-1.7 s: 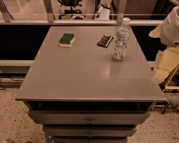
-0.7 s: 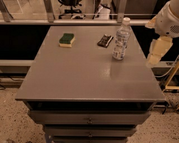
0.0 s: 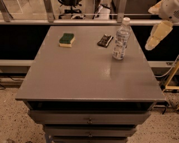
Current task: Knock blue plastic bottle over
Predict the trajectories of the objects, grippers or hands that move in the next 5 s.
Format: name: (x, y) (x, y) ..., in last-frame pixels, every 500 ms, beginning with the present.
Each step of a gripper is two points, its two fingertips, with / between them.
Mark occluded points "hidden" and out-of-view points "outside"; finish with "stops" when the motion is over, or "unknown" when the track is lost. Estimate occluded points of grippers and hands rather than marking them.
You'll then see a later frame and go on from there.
robot gripper: (148, 49)/(149, 11) (146, 53)/(148, 19) (144, 57)/(148, 26) (141, 59)/(143, 33) (140, 59)/(142, 32) (134, 56)/(140, 29) (128, 51)/(138, 24) (124, 48)/(137, 22) (122, 47)/(134, 25) (120, 46)/(130, 28) (116, 44)/(125, 29)

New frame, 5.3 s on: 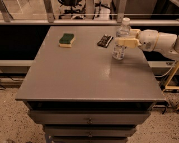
clear plastic water bottle: (121, 40) (120, 39) (117, 35) (112, 34) (113, 39) (116, 43) (119, 46) (119, 50) (118, 55) (117, 55) (117, 56)
robot gripper: (116, 40)/(121, 32) (114, 39)/(119, 31) (111, 37)/(116, 28) (105, 38)/(108, 29) (105, 43)/(107, 34) (107, 48)/(110, 39) (111, 51)/(113, 41) (111, 56)/(112, 46) (109, 60)/(111, 50) (114, 64)/(117, 46) (119, 67)/(123, 41)

